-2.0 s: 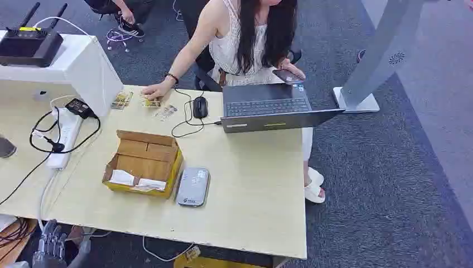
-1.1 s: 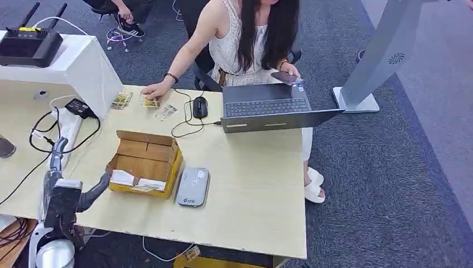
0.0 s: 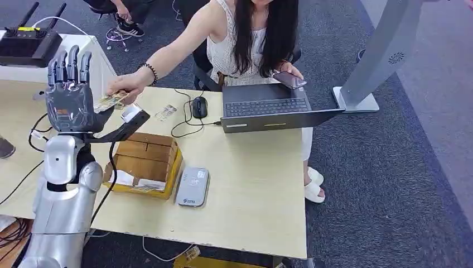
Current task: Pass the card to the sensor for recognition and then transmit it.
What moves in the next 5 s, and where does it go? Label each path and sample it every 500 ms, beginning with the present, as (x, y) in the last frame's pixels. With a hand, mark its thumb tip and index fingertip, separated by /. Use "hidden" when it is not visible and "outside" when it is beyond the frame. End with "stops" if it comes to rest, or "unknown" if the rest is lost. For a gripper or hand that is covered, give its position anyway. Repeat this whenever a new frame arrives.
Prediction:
yellow picture card: (110, 101) (111, 95) (108, 92) (140, 113) (187, 149) (196, 166) (198, 176) (174, 105) (140, 71) (130, 71) (129, 73)
dark smartphone: (290, 79) (290, 79) (291, 78) (290, 76) (286, 74) (283, 74) (281, 73) (279, 73) stops
robot hand: (113, 106)/(88, 52) (110, 101)/(100, 67) (108, 94)/(108, 85) (140, 115)/(142, 106) (187, 152)/(191, 142) (195, 167)/(197, 157) (198, 174)/(199, 164) (171, 107)/(173, 97) (137, 74)/(136, 63) (128, 74)/(126, 63) (126, 76)/(125, 64)
human hand on the left: (120, 101)/(109, 94) (114, 92)/(104, 88) (120, 92)/(118, 89) (141, 95)/(141, 94) (151, 93)/(147, 94) (152, 93)/(148, 94) (153, 93)/(148, 94) (153, 93)/(149, 94) (152, 93)/(147, 94) (153, 94)/(149, 95) (155, 95)/(152, 97)
human hand on the right: (302, 78)/(292, 83) (304, 78)/(293, 83) (305, 77)/(294, 81) (303, 74)/(293, 79) (301, 72)/(290, 78) (299, 73)/(287, 78) (297, 71)/(284, 79) (295, 71)/(283, 79) (291, 74)/(282, 79) stops

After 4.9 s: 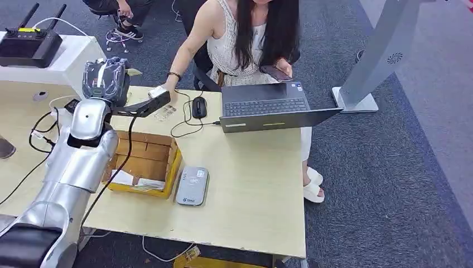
yellow picture card: (129, 73) (126, 74) (146, 96) (153, 105) stops
dark smartphone: (276, 73) (278, 71) (282, 74) (282, 74) (287, 71) (293, 70) (297, 75) (293, 80) stops
robot hand: (126, 76)/(126, 64) (124, 77)/(122, 65) (131, 93)/(127, 54) (146, 138)/(146, 93) (151, 167)/(154, 123) (156, 195)/(163, 153) (159, 214)/(167, 174) (154, 207)/(159, 166) (148, 200)/(152, 160) (143, 194)/(145, 153) (144, 193)/(146, 153)
human hand on the left: (161, 99)/(157, 101) (131, 76)/(133, 82) (144, 92)/(141, 94) (150, 96)/(145, 95) (150, 94)/(145, 93) (150, 92)/(146, 91) (150, 92)/(146, 90) (150, 92)/(146, 90) (150, 92)/(146, 91) (150, 93)/(146, 91) (155, 99)/(156, 101)
human hand on the right: (290, 75)/(281, 78) (293, 73)/(283, 76) (296, 74)/(285, 79) (297, 75)/(286, 79) (302, 71)/(292, 75) (307, 68)/(299, 74) (308, 71)/(301, 78) (306, 76)/(298, 83) stops

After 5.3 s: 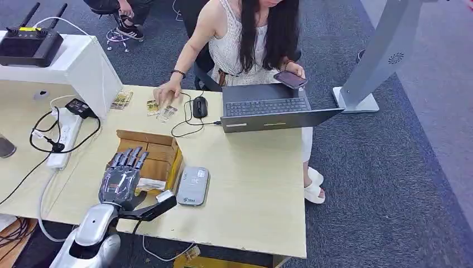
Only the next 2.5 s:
yellow picture card: (144, 189) (145, 183) (140, 188) (138, 142) (135, 95) (133, 58)
yellow cardboard box: (143, 164) (142, 167) (135, 182) stops
robot hand: (145, 192)/(146, 153) (142, 185)/(143, 173) (137, 186)/(140, 172) (134, 141)/(134, 125) (131, 97)/(129, 77) (128, 61)/(124, 38)

